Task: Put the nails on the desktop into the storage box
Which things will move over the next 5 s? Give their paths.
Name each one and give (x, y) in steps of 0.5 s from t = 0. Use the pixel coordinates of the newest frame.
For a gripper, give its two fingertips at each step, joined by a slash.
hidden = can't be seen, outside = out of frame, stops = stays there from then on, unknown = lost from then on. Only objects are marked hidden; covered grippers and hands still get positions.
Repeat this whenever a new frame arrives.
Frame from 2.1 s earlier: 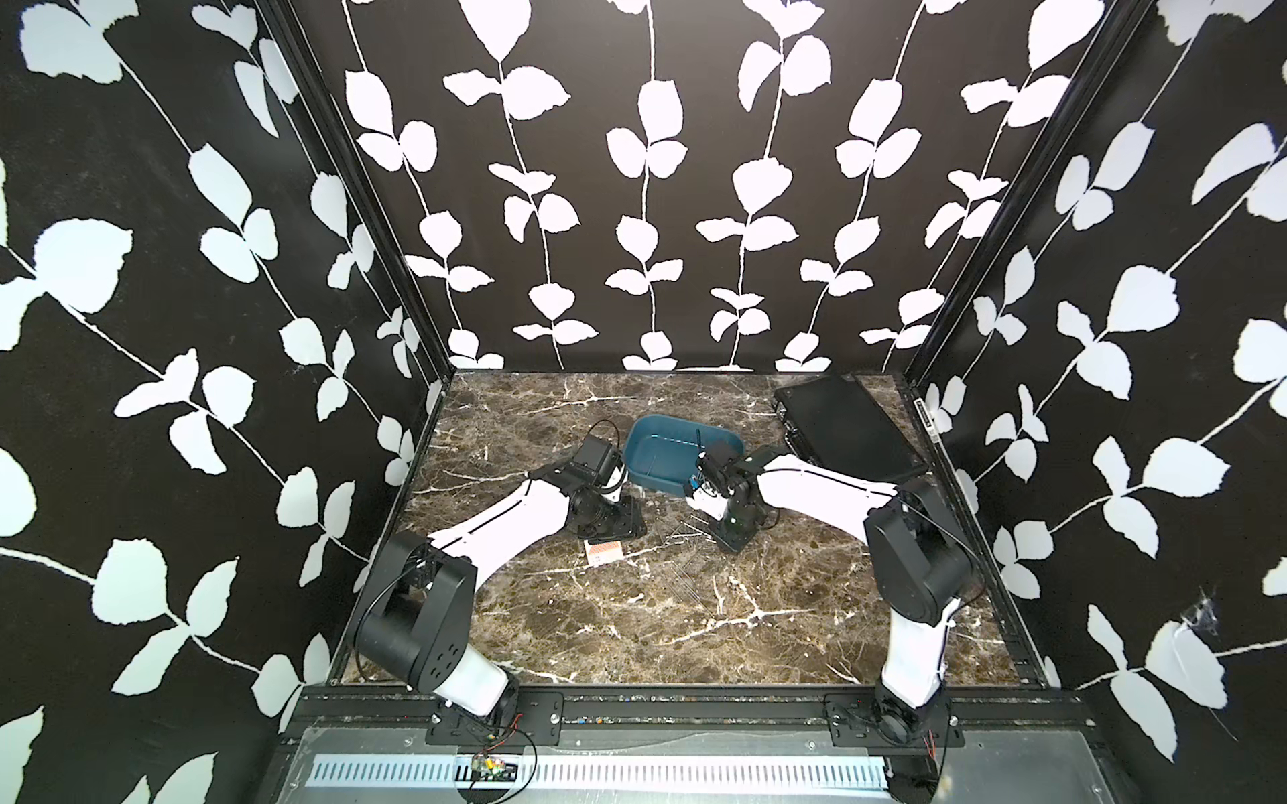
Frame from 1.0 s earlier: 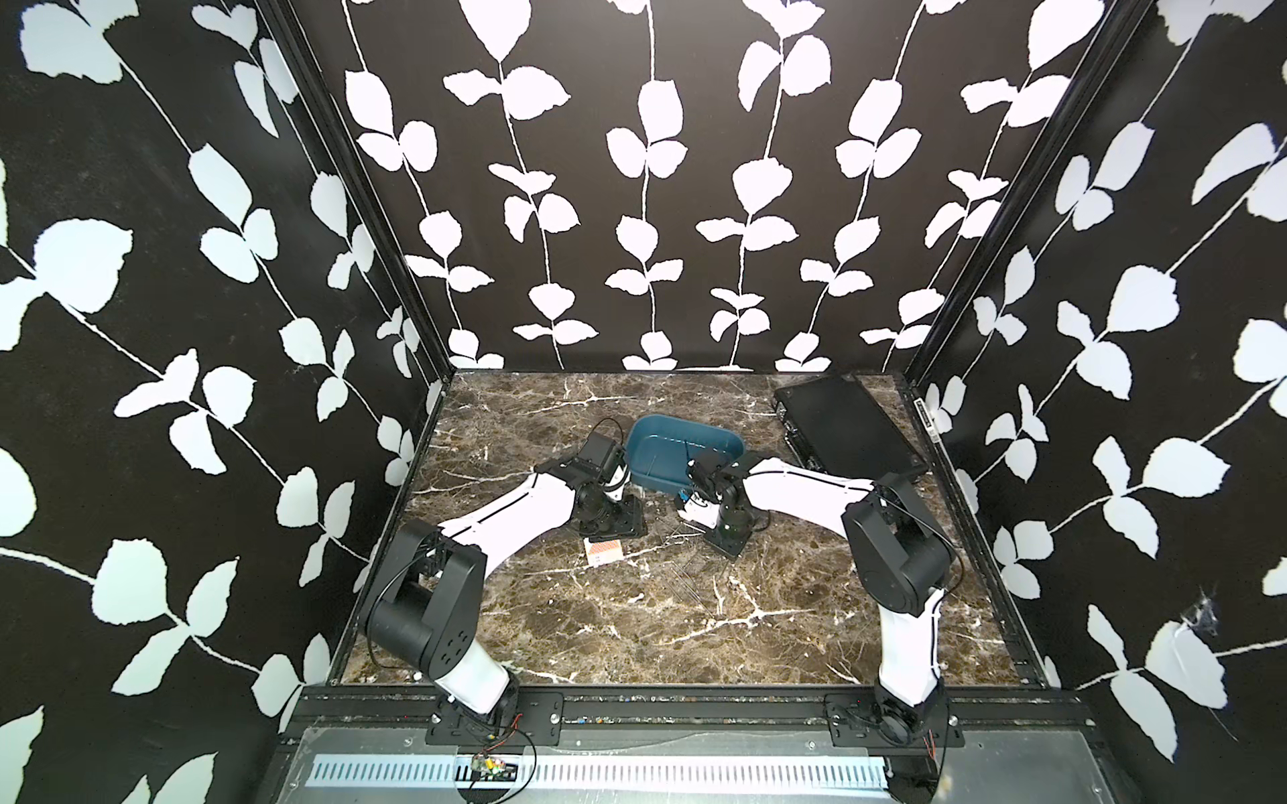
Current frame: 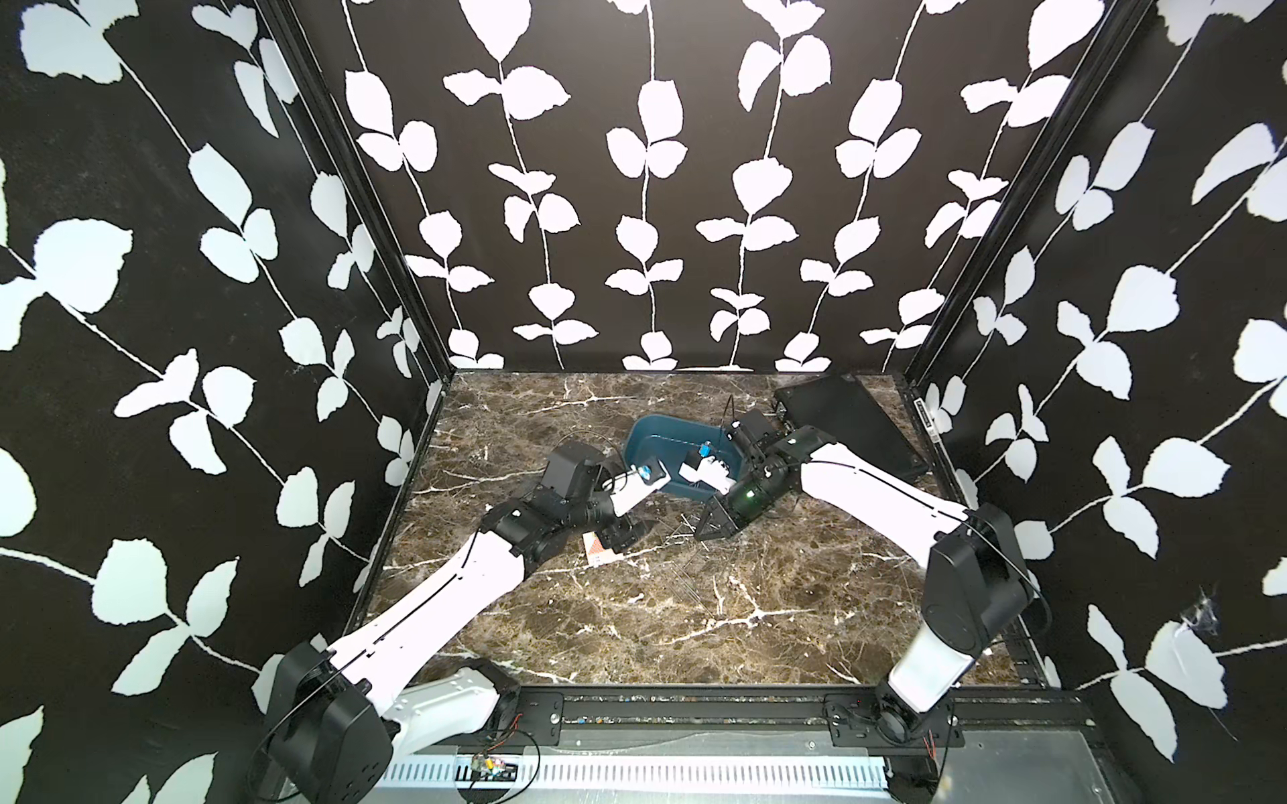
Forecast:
robot's left gripper: (639, 483)/(659, 523) (652, 480)/(659, 522) (664, 501)/(660, 535) (660, 511)/(656, 527) (653, 522)/(653, 523) (671, 522)/(671, 522) (702, 485)/(702, 485) (702, 481)/(702, 481) (708, 472)/(708, 472) (705, 462)/(705, 462) (697, 477)/(697, 477)
robot's right gripper: (696, 538)/(697, 538) (676, 523)/(676, 523) (659, 522)/(659, 522) (655, 525)/(655, 525) (655, 520)/(660, 521) (739, 419)/(749, 423) (749, 431)/(761, 433) (758, 448)/(771, 448) (755, 470)/(768, 470) stops

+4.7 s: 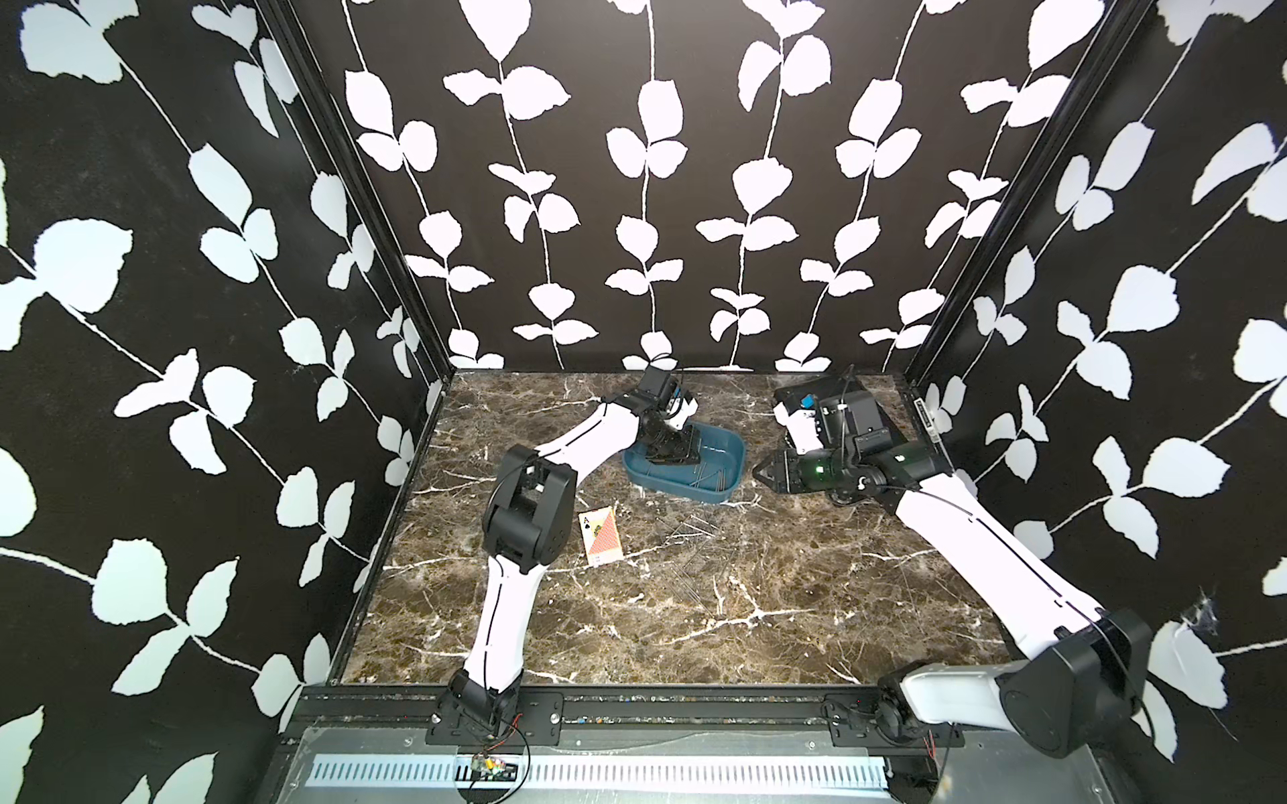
robot's left gripper: (702, 459)/(702, 459) (695, 478)/(698, 478) (684, 485)/(696, 485) (667, 476)/(684, 477) (644, 491)/(668, 496) (615, 502)/(649, 514) (603, 505)/(638, 518) (603, 508)/(639, 521) (608, 508)/(643, 520) stops
robot's right gripper: (753, 474)/(766, 473) (744, 493)/(758, 490) (736, 547)/(752, 545) (729, 564)/(748, 564) (725, 563)/(733, 544) (730, 577)/(722, 554) (738, 574)/(727, 553) (738, 573)/(727, 553) (733, 569)/(727, 558) (728, 567)/(728, 567) (701, 540)/(701, 540)

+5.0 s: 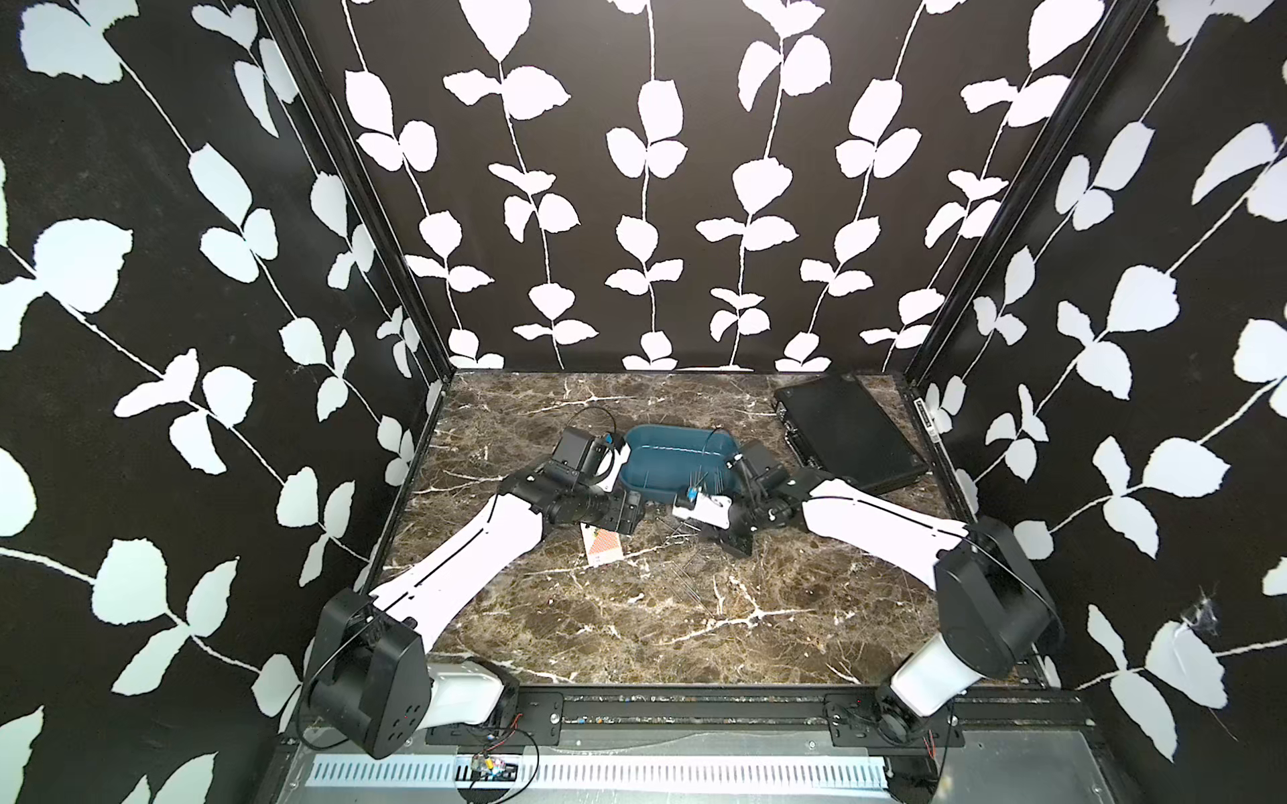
robot's left gripper: (610, 504)/(645, 513) (600, 491)/(637, 498) (592, 496)/(630, 504) (591, 506)/(629, 511) (597, 519)/(634, 524) (600, 536)/(635, 540) (619, 560)/(654, 571) (665, 548)/(695, 562) (681, 555)/(702, 566) (692, 561)/(705, 570) (694, 564)/(697, 567)
robot's right gripper: (701, 540)/(701, 540) (694, 473)/(694, 473) (692, 466)/(692, 466) (692, 480)/(693, 480) (694, 467)/(704, 467) (704, 542)/(714, 537) (705, 558)/(717, 555) (760, 531)/(773, 534) stops

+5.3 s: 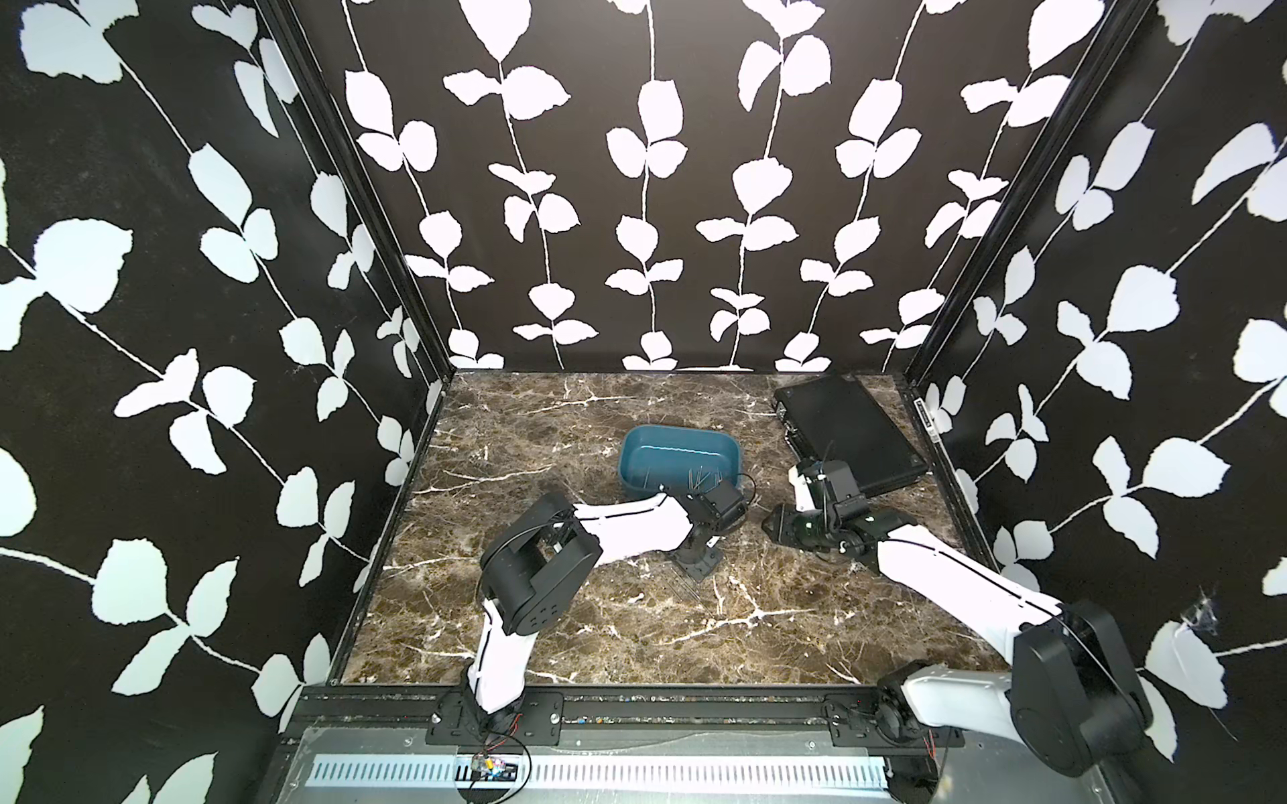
robot's left gripper: (695, 565)/(695, 565) (692, 567)/(692, 567) (674, 498)/(675, 498) (672, 472)/(673, 472) (675, 482)/(675, 482) (670, 485)/(681, 486) (641, 474)/(669, 475) (606, 535)/(637, 538) stops
robot's right gripper: (763, 525)/(779, 529) (754, 515)/(790, 524) (742, 478)/(781, 490) (737, 470)/(774, 485) (740, 463)/(778, 474) (739, 476)/(779, 481) (719, 498)/(757, 494) (703, 562)/(733, 546) (699, 598)/(722, 579) (706, 616)/(723, 600) (707, 616)/(715, 607)

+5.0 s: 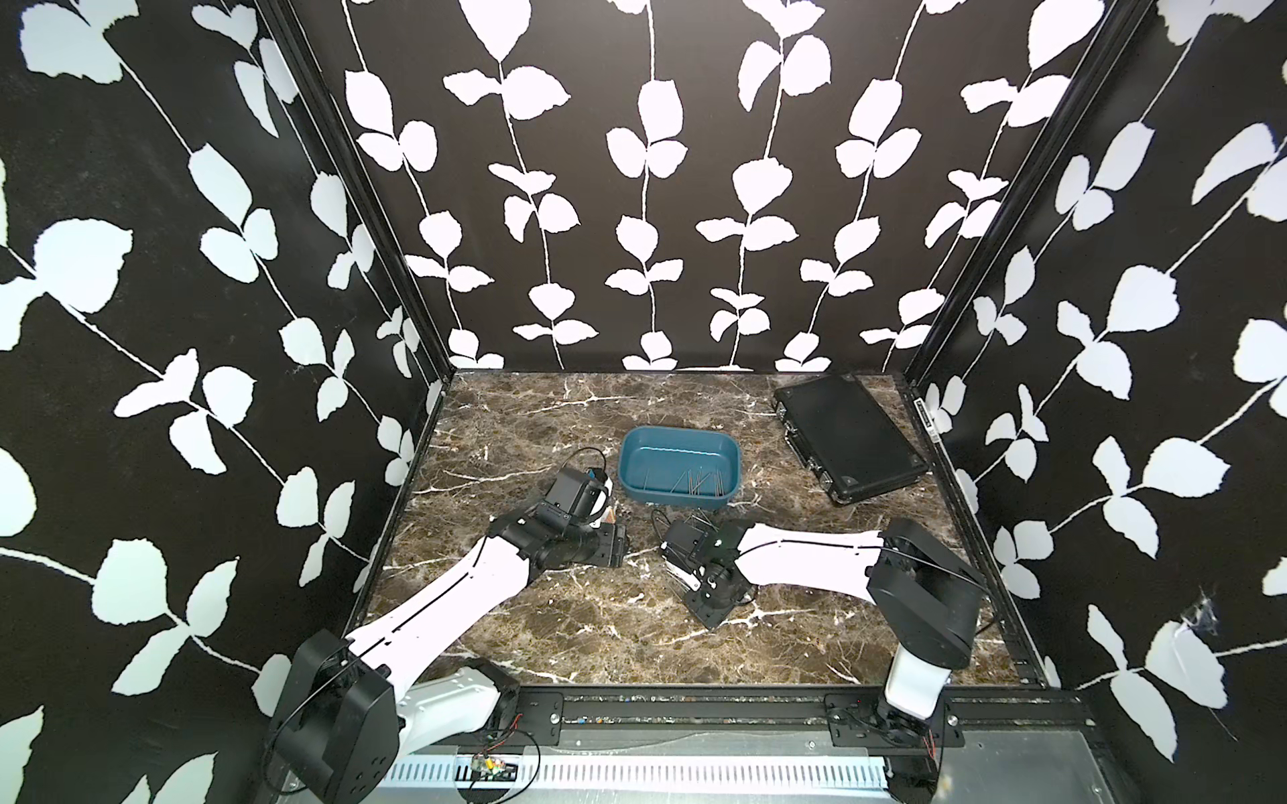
robot's left gripper: (599, 542)/(631, 546) (597, 548)/(629, 551) (596, 546)/(628, 547) (590, 535)/(628, 535) (583, 533)/(629, 533) (582, 542)/(627, 542) (596, 552)/(637, 552) (586, 551)/(628, 548) (565, 581)/(606, 568) stops
robot's right gripper: (707, 616)/(715, 607) (710, 612)/(710, 612) (714, 592)/(714, 592) (713, 496)/(714, 496) (699, 487)/(699, 487) (693, 490)/(693, 490) (699, 482)/(709, 485) (673, 549)/(684, 546) (666, 579)/(678, 572) (666, 586)/(677, 578) (667, 597)/(674, 591)

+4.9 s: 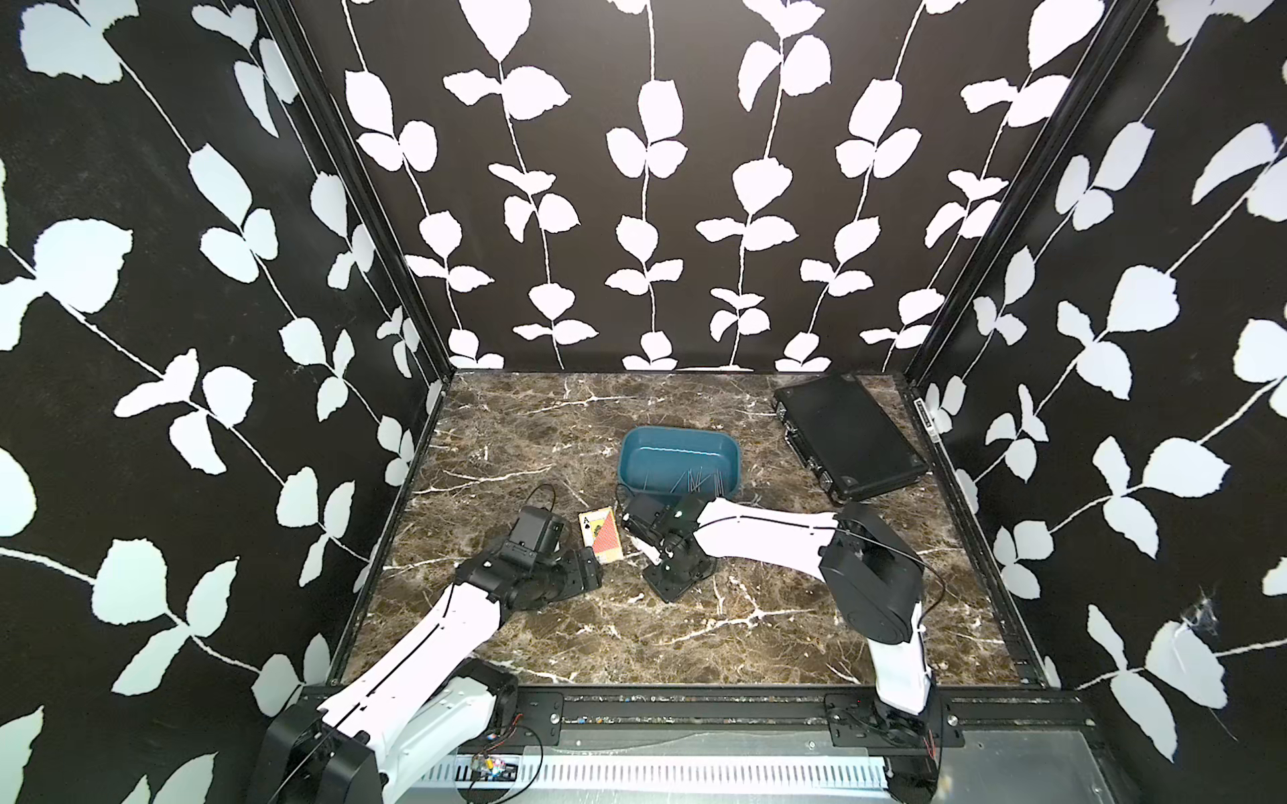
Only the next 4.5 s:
robot's left gripper: (565, 588)/(605, 572) (564, 589)/(605, 573) (562, 592)/(603, 576) (568, 581)/(608, 565) (588, 562)/(625, 549) (591, 560)/(629, 549) (596, 559)/(634, 549) (599, 558)/(636, 550) (598, 563)/(634, 555) (595, 572)/(632, 564)
robot's right gripper: (666, 596)/(674, 589) (669, 599)/(675, 595) (673, 595)/(673, 595) (691, 525)/(691, 525) (694, 487)/(694, 487) (692, 493)/(692, 493) (692, 479)/(697, 481) (700, 544)/(714, 541) (696, 579)/(708, 571) (694, 602)/(705, 593)

